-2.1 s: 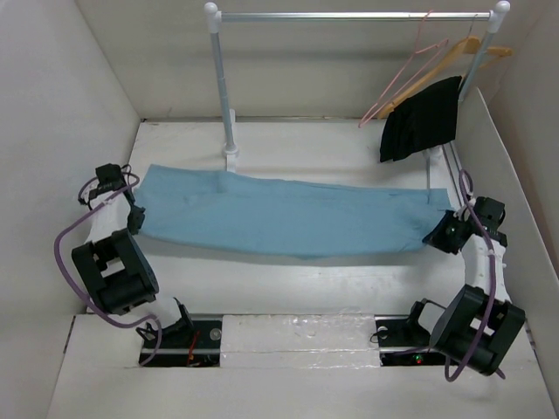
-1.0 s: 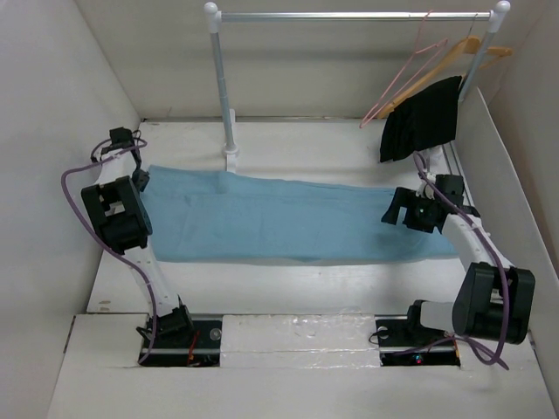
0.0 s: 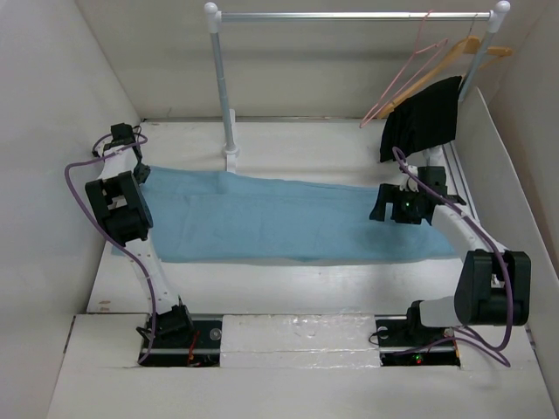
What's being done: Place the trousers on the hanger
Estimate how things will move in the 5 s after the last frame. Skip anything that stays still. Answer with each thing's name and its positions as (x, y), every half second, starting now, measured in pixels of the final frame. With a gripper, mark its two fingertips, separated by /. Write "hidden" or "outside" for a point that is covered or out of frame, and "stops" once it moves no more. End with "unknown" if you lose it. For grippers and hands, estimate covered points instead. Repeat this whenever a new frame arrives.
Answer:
robot's left gripper: (137, 190)/(142, 183) (135, 192)/(140, 185) (135, 194)/(140, 189) (138, 194)/(139, 193) (129, 183)/(130, 181) (123, 150)/(124, 149) (140, 166)/(141, 164) (135, 143)/(136, 142) (149, 159)/(151, 158) (151, 167)/(157, 159) (175, 166)/(178, 163)
robot's right gripper: (370, 217)/(393, 219) (368, 217)/(391, 219) (367, 217)/(390, 218) (365, 216)/(388, 217) (364, 215)/(387, 215) (367, 210)/(390, 211) (387, 200)/(413, 203) (425, 211)/(441, 217) (423, 207)/(443, 216) (426, 216)/(441, 223) (424, 213)/(437, 219)

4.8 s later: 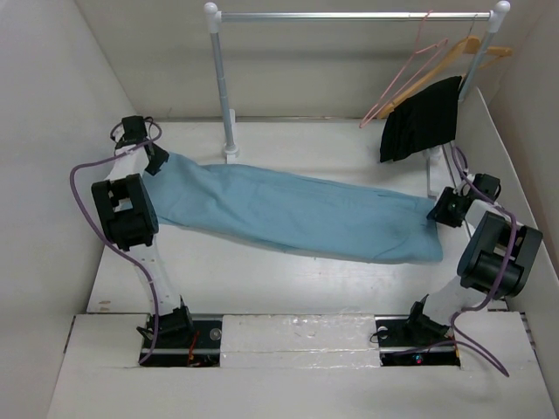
light blue trousers: (279, 210) (279, 210) (279, 210) (279, 210) (281, 210) (288, 208) (340, 219) (320, 222) (282, 224) (273, 224) (273, 224)
robot's left gripper: (161, 167)/(166, 161) (229, 156)/(231, 155) (245, 174)/(247, 173) (287, 207)/(288, 207) (276, 208)/(278, 208) (250, 207)/(251, 207) (318, 233)/(320, 233) (274, 174)/(277, 173) (184, 139)/(187, 137) (187, 172)/(191, 169) (200, 230)/(208, 225)
robot's right gripper: (429, 215)/(435, 218) (429, 216)/(430, 217) (443, 204)/(443, 204) (429, 222)/(456, 236) (420, 233)/(438, 254) (442, 219)/(443, 219) (471, 169)/(472, 169) (385, 162)/(385, 162) (250, 164)/(251, 164) (235, 212)/(248, 202) (303, 249)/(318, 234)

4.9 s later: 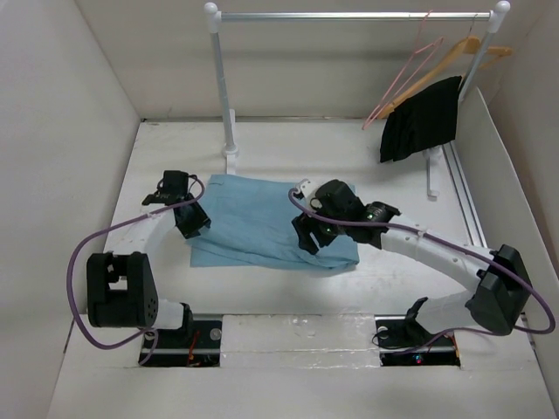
light blue trousers: (273, 224) (273, 224) (275, 231) (276, 237) stops
pink wire hanger: (408, 72) (408, 72) (408, 72) (408, 72) (408, 72) (408, 72) (408, 72) (406, 71) (391, 64) (380, 80) (357, 139)
robot's left gripper: (200, 232)/(208, 226) (202, 229)/(204, 228) (199, 223)/(201, 222) (196, 245)/(201, 240) (246, 211)/(249, 210) (228, 222)/(230, 221) (233, 150)/(234, 150) (241, 175)/(243, 175) (247, 170)/(249, 170) (286, 117)/(297, 115) (342, 136)/(356, 136)
robot's right gripper: (300, 244)/(314, 230) (317, 245)/(321, 240) (326, 255)/(326, 255) (329, 277)/(342, 260) (359, 254)/(359, 254) (344, 246)/(353, 241) (373, 105)/(396, 100) (371, 88)/(388, 94) (365, 90)/(365, 90) (360, 110)/(360, 110) (340, 175)/(340, 175)

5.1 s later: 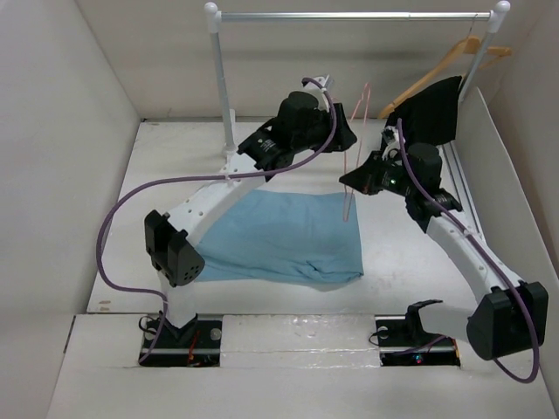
light blue trousers: (274, 237) (274, 237) (274, 237) (274, 237) (274, 237) (274, 237) (278, 237) (292, 235) (303, 226) (310, 227) (309, 228)
pink wire hanger: (354, 147) (353, 160) (353, 170) (349, 212) (356, 233) (358, 241) (349, 232) (336, 228) (324, 233) (299, 224) (302, 227)
robot's left gripper: (340, 137)/(354, 137) (339, 131)/(346, 130) (345, 137)/(347, 137) (340, 183)/(341, 182) (350, 208)/(351, 207) (342, 212)/(344, 211) (330, 207)/(332, 206) (312, 206)/(313, 205) (310, 210)/(312, 210) (283, 197)/(285, 197) (293, 195)/(295, 195)
robot's right gripper: (340, 178)/(340, 178) (340, 188)/(340, 188) (340, 193)/(342, 192) (364, 204)/(379, 201) (364, 224)/(369, 223) (349, 234)/(361, 233) (353, 235)/(353, 235) (371, 230)/(371, 230) (375, 207)/(375, 207) (384, 216)/(384, 216) (383, 221)/(386, 222)

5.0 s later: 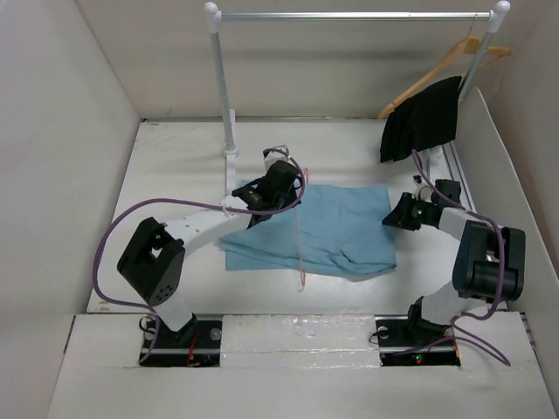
light blue trousers: (309, 228) (320, 210) (322, 205) (325, 189) (329, 152) (347, 125) (378, 124) (383, 138) (390, 152) (383, 135) (380, 124)
pink wire hanger: (301, 227) (316, 187) (320, 172) (328, 143) (341, 92) (371, 65) (413, 62) (418, 72) (412, 92) (404, 83) (401, 79)
wooden hanger: (451, 70) (451, 70) (451, 70) (451, 70) (451, 70) (452, 70) (455, 70) (458, 71) (452, 85) stops
black garment: (421, 122) (421, 122) (421, 122) (421, 122) (421, 122) (423, 123) (428, 124) (431, 124) (435, 132) (433, 132) (431, 128)
robot's left gripper: (293, 195)/(295, 195) (310, 153)/(312, 153) (318, 114)/(320, 114) (316, 121)/(319, 121) (259, 84)/(298, 78) (256, 143)/(291, 137) (257, 144)/(292, 138) (258, 146)/(293, 140) (273, 142)/(309, 138) (285, 135)/(321, 134) (255, 172)/(290, 169)
robot's right gripper: (382, 221)/(386, 222) (355, 182)/(374, 170) (295, 185)/(310, 172) (293, 184)/(293, 184) (303, 119)/(303, 119) (342, 64)/(342, 64) (382, 64)/(382, 64) (385, 66)/(392, 77) (396, 95)/(417, 104) (402, 124)/(430, 128) (378, 213)/(406, 207)

